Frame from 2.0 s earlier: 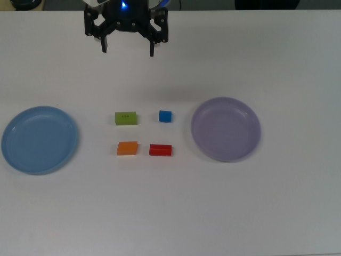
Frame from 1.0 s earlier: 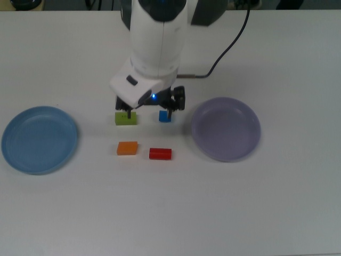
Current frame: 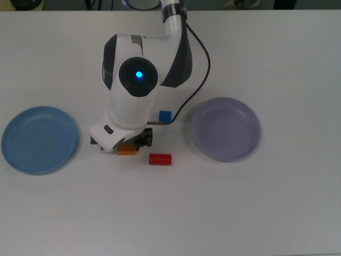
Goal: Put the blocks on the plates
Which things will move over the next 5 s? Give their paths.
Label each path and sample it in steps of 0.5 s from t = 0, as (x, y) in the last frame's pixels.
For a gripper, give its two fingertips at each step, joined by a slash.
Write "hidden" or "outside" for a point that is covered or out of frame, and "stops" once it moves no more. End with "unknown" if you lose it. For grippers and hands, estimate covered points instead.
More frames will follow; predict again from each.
orange block: (127, 148) (127, 148) (129, 149) (129, 149) (128, 150) (118, 150) (86, 148) (58, 154) (52, 156) stops
gripper: (104, 147)/(136, 149) (105, 147)/(136, 148) (107, 147)/(139, 148) (107, 147)/(139, 148) (110, 147)/(138, 148) (115, 150)/(133, 150) (67, 141)/(87, 144) (44, 152)/(63, 155) (35, 131)/(71, 135) (88, 93)/(123, 91) (113, 106)/(143, 101)

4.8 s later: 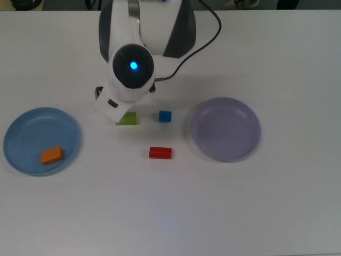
green block: (126, 118) hidden hidden hidden (80, 127) (66, 136) (55, 143) stops
gripper: (109, 97)/(140, 92) (113, 116)/(143, 111) (114, 123)/(141, 118) (115, 127)/(137, 125) (68, 129)/(93, 130) (48, 145)/(73, 148) (50, 145)/(85, 148) (112, 152)/(146, 153) (150, 149)/(182, 149) (148, 151)/(179, 150) (155, 153)/(179, 152)

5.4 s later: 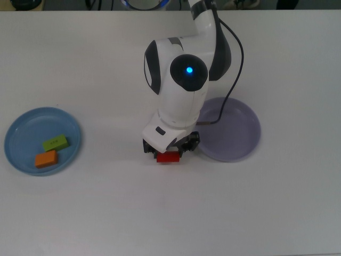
red cylinder block: (168, 157) (207, 145) (226, 131) (247, 131) stops
blue cube: hidden (165, 116) (165, 116) (165, 116) (165, 116) hidden hidden (175, 122) (211, 129) (229, 133) (229, 133)
gripper: (157, 156)/(179, 155) (193, 147)/(215, 143) (196, 140)/(227, 135) (173, 124)/(203, 120) (154, 116)/(184, 112) (148, 117)/(176, 114) (152, 118)/(164, 116) (170, 123)/(183, 121) (189, 130)/(209, 125) (183, 128)/(214, 121) (129, 116)/(166, 116)

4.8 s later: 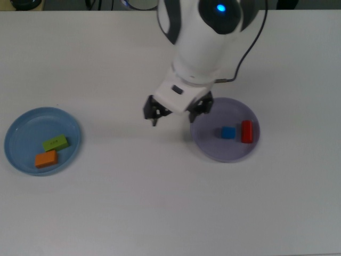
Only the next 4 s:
gripper: (154, 123)/(188, 120) (124, 87)/(163, 89) (132, 62)/(172, 64) (134, 51)/(174, 52) (135, 47)/(175, 48) (134, 42)/(175, 44) (133, 39)/(174, 41) stops

